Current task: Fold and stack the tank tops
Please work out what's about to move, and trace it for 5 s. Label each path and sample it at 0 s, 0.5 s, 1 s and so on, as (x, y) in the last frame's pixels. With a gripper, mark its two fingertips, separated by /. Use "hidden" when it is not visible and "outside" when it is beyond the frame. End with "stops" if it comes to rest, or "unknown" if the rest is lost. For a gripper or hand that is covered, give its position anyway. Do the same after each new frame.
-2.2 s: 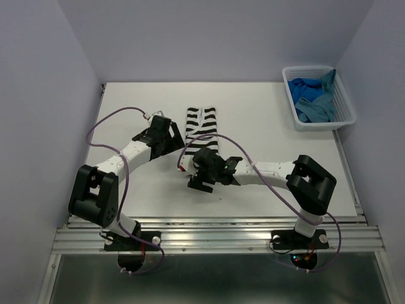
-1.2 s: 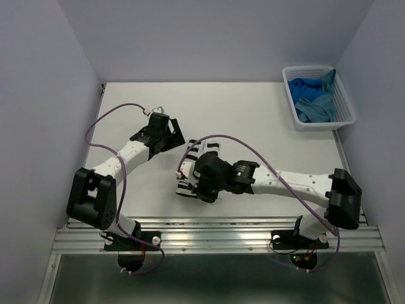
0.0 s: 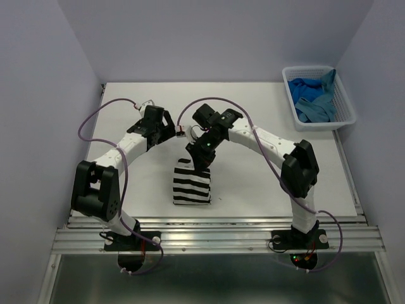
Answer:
black-and-white striped tank top: (192, 183) (191, 174) (194, 166) (194, 166) (194, 166) (194, 164) (196, 163) (195, 161) (181, 138) (148, 116) (125, 108)
robot's left gripper: (157, 141)/(174, 132) (156, 141)/(174, 132) (161, 145)/(179, 137) (173, 148)/(191, 141) (181, 155)/(191, 151) (182, 154)/(188, 151) (174, 150)/(191, 143) (184, 165)/(186, 164) (173, 138)/(173, 138) (140, 114)/(140, 114) (113, 106)/(113, 106)
robot's right gripper: (195, 174)/(195, 174) (198, 159)/(198, 159) (202, 153)/(203, 152) (202, 149)/(211, 137) (197, 164)/(204, 155) (197, 169)/(205, 163) (214, 142)/(229, 133) (259, 124)/(280, 128) (258, 125)/(280, 128) (254, 124)/(277, 124) (253, 121)/(276, 121)

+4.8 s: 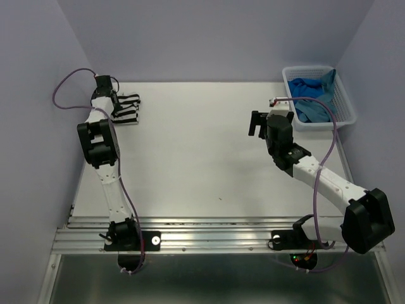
teal tank top: (318, 103) (318, 103) (318, 103) (318, 103) (318, 103) (318, 103) (318, 103) (318, 103) (318, 103) (320, 91) (324, 71)
robot's left gripper: (116, 111)/(116, 111) (105, 107)/(121, 103) (108, 83)/(130, 74) (152, 124)/(170, 118) (149, 122)/(168, 116) (145, 122)/(164, 116) (142, 122)/(161, 116) (142, 124)/(161, 118) (145, 127)/(163, 121) (144, 126)/(163, 119) (145, 124)/(163, 118)
robot's right gripper: (253, 120)/(276, 121) (254, 120)/(276, 121) (297, 90)/(317, 99) (299, 90)/(316, 99) (303, 99)/(313, 104) (314, 100)/(314, 100) (313, 80)/(313, 80) (318, 56)/(338, 69) (300, 100)/(314, 110) (315, 90)/(315, 90) (349, 1)/(349, 1)

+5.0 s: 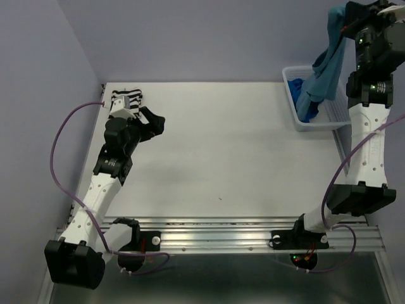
teal tank top: (324, 71) (274, 82) (189, 95) (203, 110) (218, 124) (218, 124) (218, 124) (212, 125) (208, 129) stops
robot's left gripper: (145, 124)/(163, 118) (145, 124)/(163, 118) (133, 131)/(151, 121) (141, 141)/(158, 129) (156, 132)/(171, 124) (164, 127)/(173, 122) (172, 125)/(172, 125) (169, 135)/(169, 135) (166, 145)/(166, 145) (168, 147)/(168, 147) (168, 148)/(168, 148)
robot's right gripper: (349, 0)/(349, 0) outside (233, 58)/(233, 58) (258, 125)/(274, 133) (256, 133)/(274, 139) (243, 144)/(261, 148) (244, 144)/(262, 148) (237, 144)/(254, 148) (231, 151)/(246, 154) (237, 147)/(253, 151) (232, 148)/(246, 151)

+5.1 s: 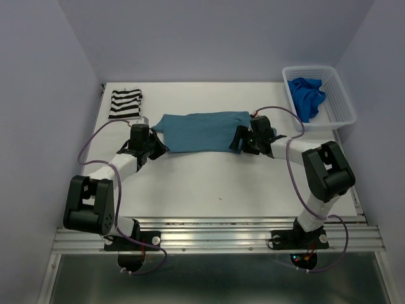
teal tank top: (206, 132) (204, 134) (204, 135) (204, 137) (203, 133) (203, 130) (202, 127) (203, 127) (203, 127) (203, 127) (192, 147)
robot's left gripper: (168, 149)/(168, 149) (168, 145)/(168, 145) (152, 109)/(152, 109) (140, 75)/(140, 75) (137, 49)/(137, 49) (151, 153)/(159, 147) (141, 153)/(155, 140) (143, 163)/(157, 150) (155, 154)/(156, 153) (145, 122)/(145, 122) (94, 100)/(94, 100)
robot's right gripper: (229, 148)/(242, 151) (235, 152)/(235, 152) (261, 111)/(261, 111) (261, 89)/(261, 89) (258, 64)/(258, 64) (246, 150)/(262, 144) (251, 146)/(270, 146) (247, 164)/(262, 165) (254, 158)/(254, 158) (268, 125)/(268, 125) (300, 113)/(300, 113)

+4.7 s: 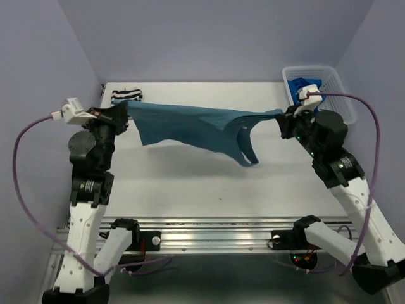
teal tank top: (202, 127) (185, 160) (203, 167) (206, 163) (208, 161) (208, 160) (209, 161) (208, 160) (208, 160) (208, 160) (213, 151)
robot's left gripper: (124, 101)/(124, 101) (99, 96)/(99, 96) (144, 120)/(159, 108) (148, 111)/(164, 100) (167, 141)/(183, 132) (171, 139)/(186, 131) (170, 138)/(185, 129) (170, 137)/(186, 129) (169, 134)/(185, 127) (170, 128)/(186, 122) (171, 118)/(187, 112)
robot's right gripper: (277, 114)/(277, 114) (300, 112)/(300, 112) (257, 124)/(265, 124) (254, 124)/(274, 124) (261, 165)/(279, 171) (267, 178)/(268, 178) (277, 178)/(278, 179) (265, 163)/(285, 170) (246, 140)/(263, 144) (247, 137)/(265, 140) (247, 119)/(264, 120)

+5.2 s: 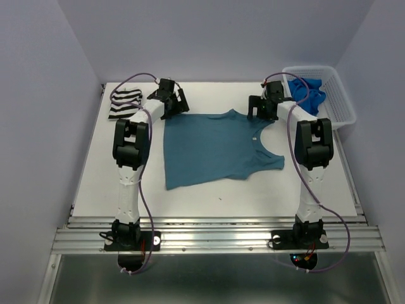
robot's left gripper: (170, 116)/(186, 110) (159, 124)/(177, 117) (154, 184)/(170, 172) (164, 191)/(176, 180) (172, 187)/(172, 187) (173, 188)/(173, 188) (173, 182)/(173, 182) (169, 187)/(169, 187) (171, 187)/(171, 187) (176, 170)/(176, 170) (171, 148)/(171, 148)
robot's right gripper: (247, 118)/(264, 119) (243, 124)/(260, 125) (266, 146)/(284, 155) (269, 155)/(287, 164) (267, 160)/(285, 170) (271, 166)/(287, 174) (277, 163)/(278, 164) (282, 171)/(283, 172) (282, 175)/(283, 176) (281, 165)/(282, 166) (278, 149)/(279, 149)

